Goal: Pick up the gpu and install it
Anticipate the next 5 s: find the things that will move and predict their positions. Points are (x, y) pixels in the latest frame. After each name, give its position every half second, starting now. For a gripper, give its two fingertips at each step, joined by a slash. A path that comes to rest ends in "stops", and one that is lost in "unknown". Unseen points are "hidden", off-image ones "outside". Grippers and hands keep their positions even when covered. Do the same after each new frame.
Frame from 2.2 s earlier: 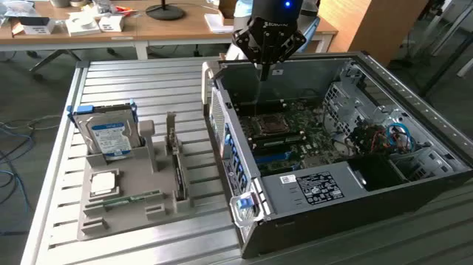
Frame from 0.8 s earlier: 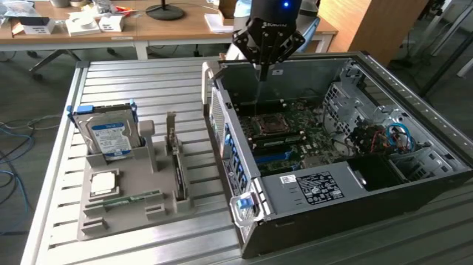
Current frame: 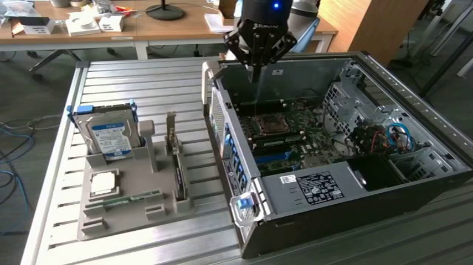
gripper: (253, 79)/(253, 79) (248, 80)/(247, 80) (241, 81)/(241, 81) (235, 82)/(234, 82) (228, 83)/(228, 83) (220, 84)/(220, 84) (212, 85)/(211, 85) (204, 86)/(204, 86) (197, 87)/(197, 87) (192, 87)/(192, 87) (186, 88)/(186, 88)

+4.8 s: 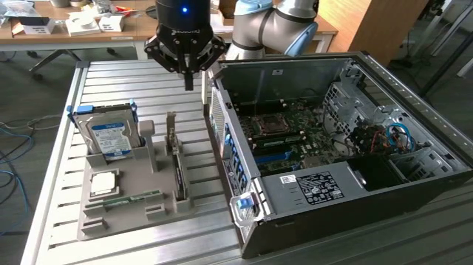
gripper: (189, 88)/(189, 88) (182, 89)/(182, 89) (177, 90)/(176, 90) (176, 90)/(175, 90) (176, 90)/(175, 90) (176, 92)/(176, 92) (177, 96)/(176, 96) (177, 99)/(177, 99) (178, 103)/(178, 103) (178, 106)/(178, 106) (179, 109)/(178, 109)

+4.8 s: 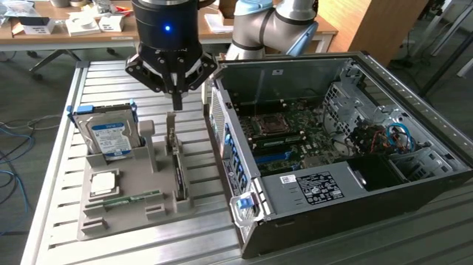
gripper: (178, 108)/(178, 108) (179, 110)/(178, 110) (179, 111)/(178, 111) (177, 111)/(177, 111) (174, 112)/(174, 112) (174, 112)/(174, 112) (174, 112)/(174, 112) (174, 112)/(174, 112) (181, 111)/(167, 112) (185, 110)/(162, 112) (186, 113)/(163, 115)

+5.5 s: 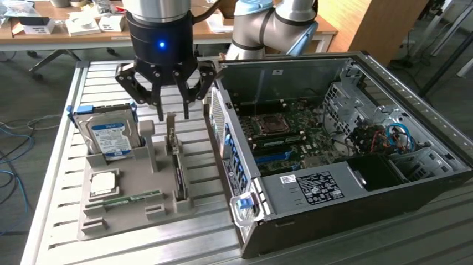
gripper: (186, 117)/(163, 118) (186, 120)/(164, 122) (186, 124)/(165, 126) (187, 127)/(165, 129) (187, 131)/(166, 133) (187, 134)/(166, 136) (187, 137)/(167, 139) (188, 140)/(167, 142) (188, 143)/(168, 145) stops

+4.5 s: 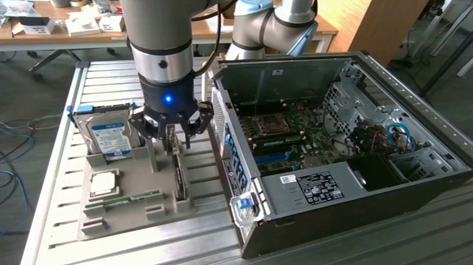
gripper: (188, 145)/(168, 147) (188, 146)/(168, 148) (188, 147)/(168, 150) (187, 148)/(168, 151) (188, 150)/(168, 153) (188, 152)/(168, 155) (188, 154)/(169, 157) (189, 156)/(169, 159) (189, 158)/(169, 161) stops

